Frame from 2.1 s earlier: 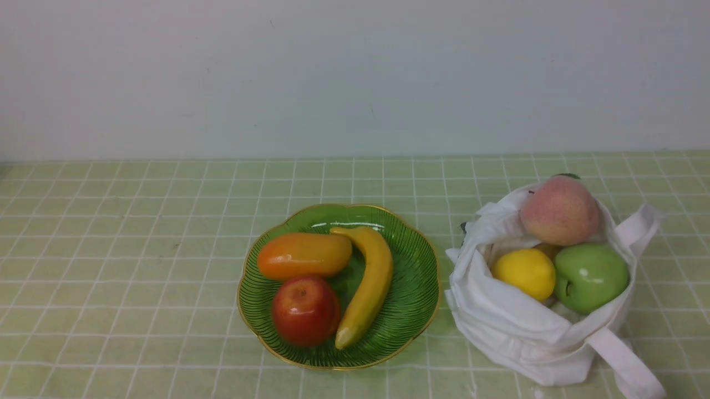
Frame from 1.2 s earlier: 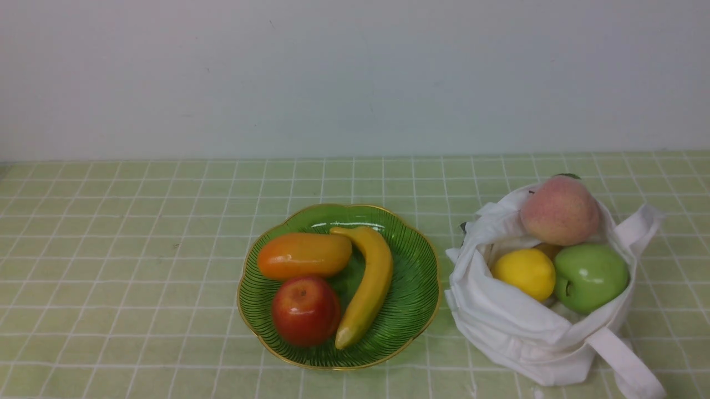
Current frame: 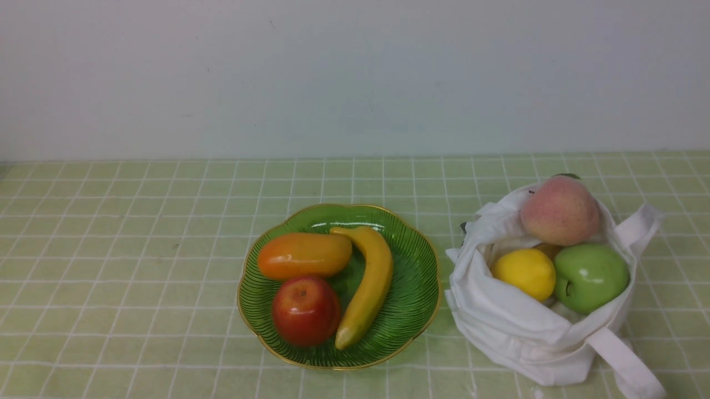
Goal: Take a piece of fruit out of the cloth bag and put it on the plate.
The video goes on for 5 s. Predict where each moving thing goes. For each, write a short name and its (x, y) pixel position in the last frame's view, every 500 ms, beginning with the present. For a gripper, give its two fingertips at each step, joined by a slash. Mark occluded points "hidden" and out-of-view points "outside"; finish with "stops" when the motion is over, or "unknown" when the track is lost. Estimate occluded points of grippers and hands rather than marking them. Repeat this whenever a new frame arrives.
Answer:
pink peach: (560, 211) (560, 211) (560, 211) (560, 211) (560, 211) (560, 211) (561, 210) (565, 203) (569, 196) (508, 203) (380, 230)
robot's right gripper: outside outside outside outside (610, 223)/(626, 226) (526, 194)/(568, 187) (540, 206)/(594, 201) (533, 216)/(583, 212) (542, 215)/(590, 210) (547, 177)/(599, 176) (362, 247)/(400, 235)

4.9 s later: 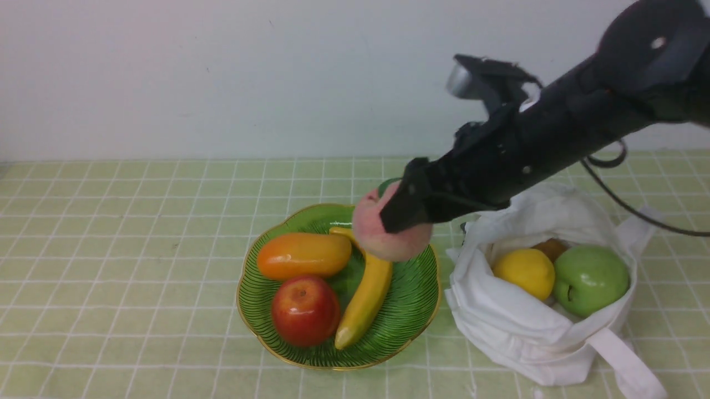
pink peach: (392, 224) (349, 248) (351, 263) stops
yellow banana: (372, 283) (372, 283) (388, 289) stops
robot's right gripper: (393, 219)/(432, 211) (341, 253)/(380, 240) (341, 252)/(387, 233) (419, 137)/(446, 130) (571, 101)/(571, 101) outside (699, 295)/(699, 295) (689, 323)/(689, 323) outside outside outside

